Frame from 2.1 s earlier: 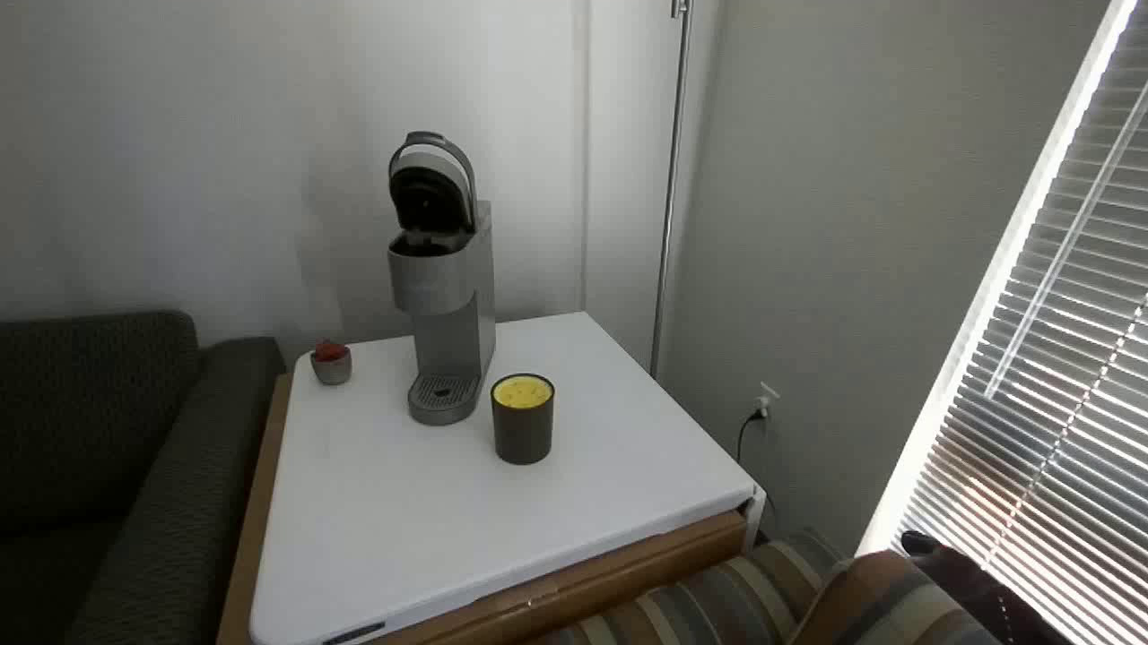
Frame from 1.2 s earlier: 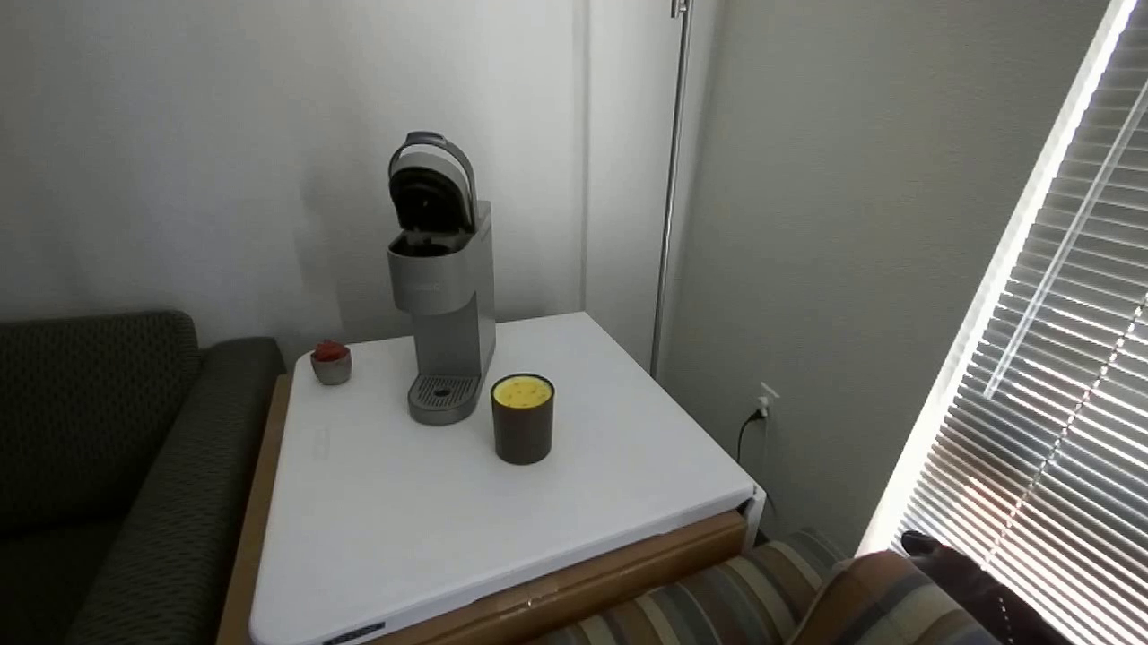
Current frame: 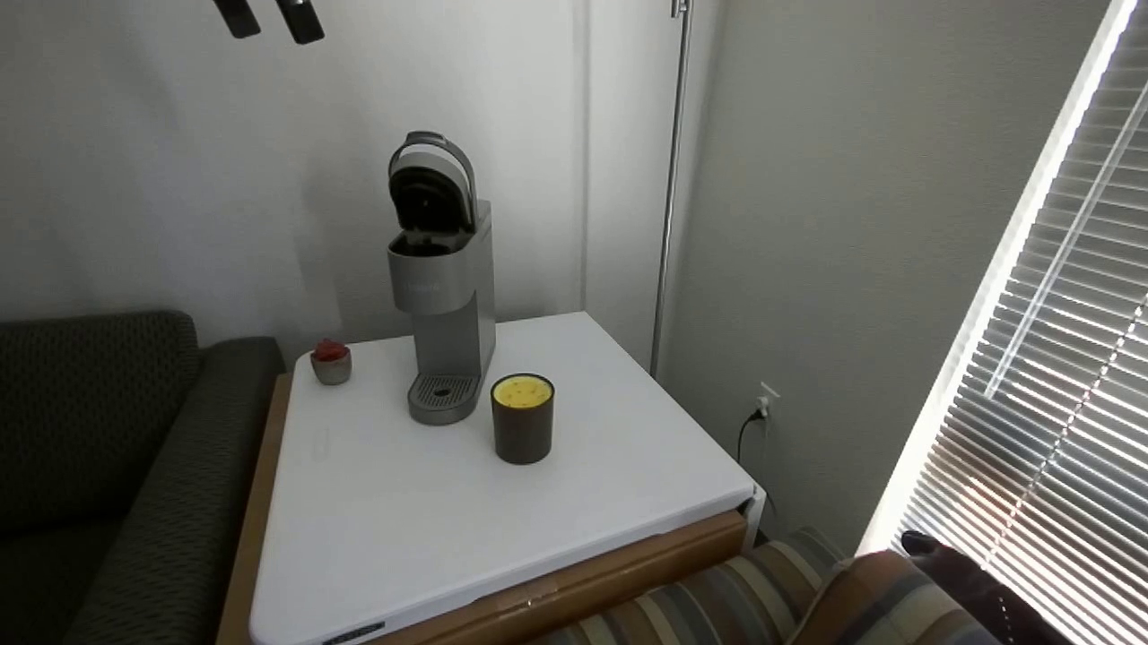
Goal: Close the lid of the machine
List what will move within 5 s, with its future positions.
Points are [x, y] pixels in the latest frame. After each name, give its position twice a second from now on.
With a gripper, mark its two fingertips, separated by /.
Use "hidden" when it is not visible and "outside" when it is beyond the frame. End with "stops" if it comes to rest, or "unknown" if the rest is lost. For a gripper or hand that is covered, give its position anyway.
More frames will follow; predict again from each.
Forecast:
gripper: [312, 38]/[251, 35] [371, 37]/[304, 34] [397, 45]/[331, 40] [405, 62]/[342, 55] [397, 88]/[358, 82] [388, 104]/[382, 103] [408, 114]/[407, 114] [432, 121]/[432, 121] [438, 137]/[438, 137] [442, 142]/[442, 142] [431, 150]/[431, 150]

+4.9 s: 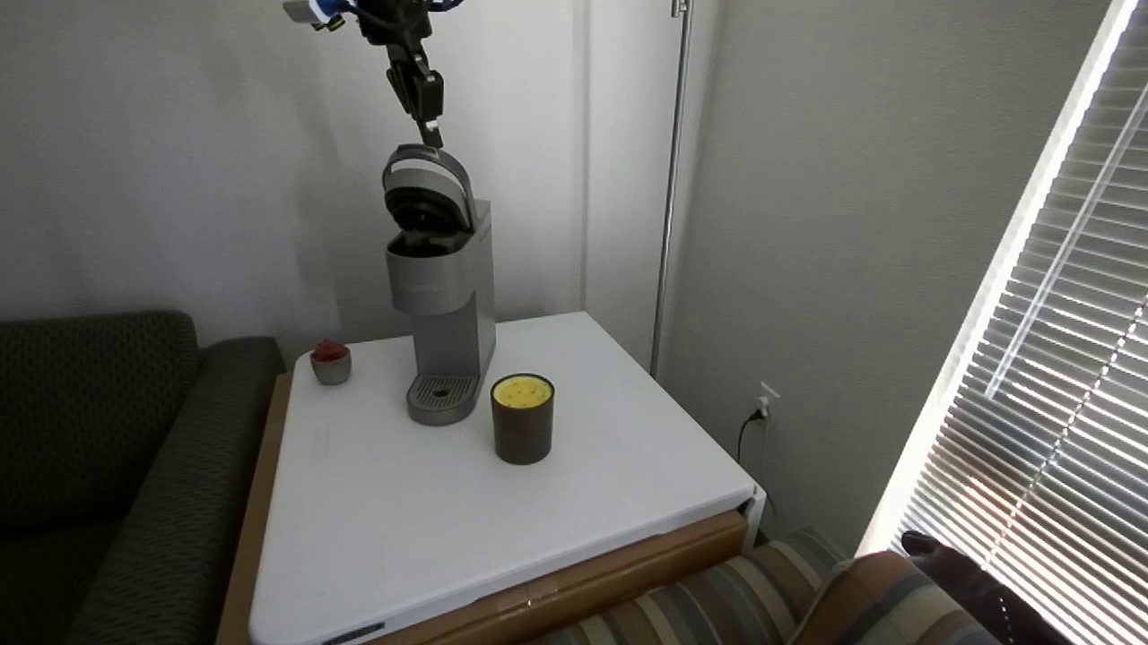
gray coffee machine lid: [427, 193] [427, 204] [425, 222] [419, 233] stops
gripper: [435, 148]/[435, 148] [421, 168]/[421, 168] [413, 198]/[413, 198] [410, 213]/[410, 213] [405, 210]/[405, 210] [398, 186]/[398, 186] [389, 154]/[389, 154] [394, 173]/[394, 173] [400, 200]/[400, 200] [405, 210]/[405, 210] [404, 215]/[404, 215]

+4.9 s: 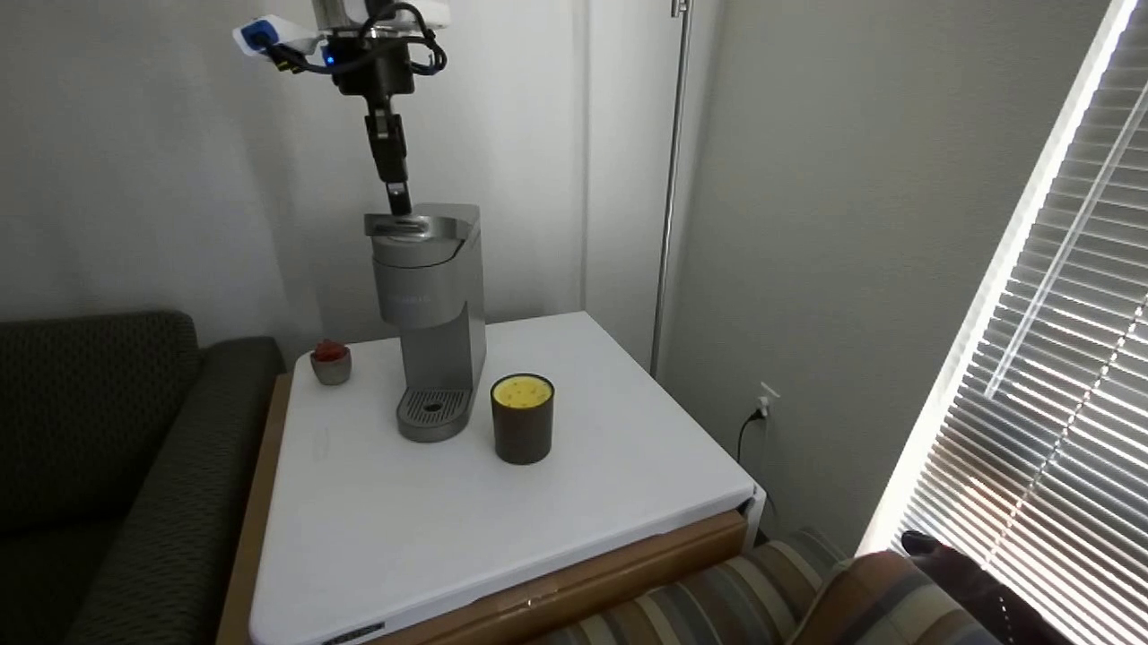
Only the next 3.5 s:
gripper: [404, 214]/[404, 214] [402, 217]/[402, 217] [397, 238]/[397, 238] [381, 287]/[381, 287] [375, 296]/[375, 296] [350, 240]/[350, 240] [344, 195]/[344, 195] [348, 183]/[350, 174]

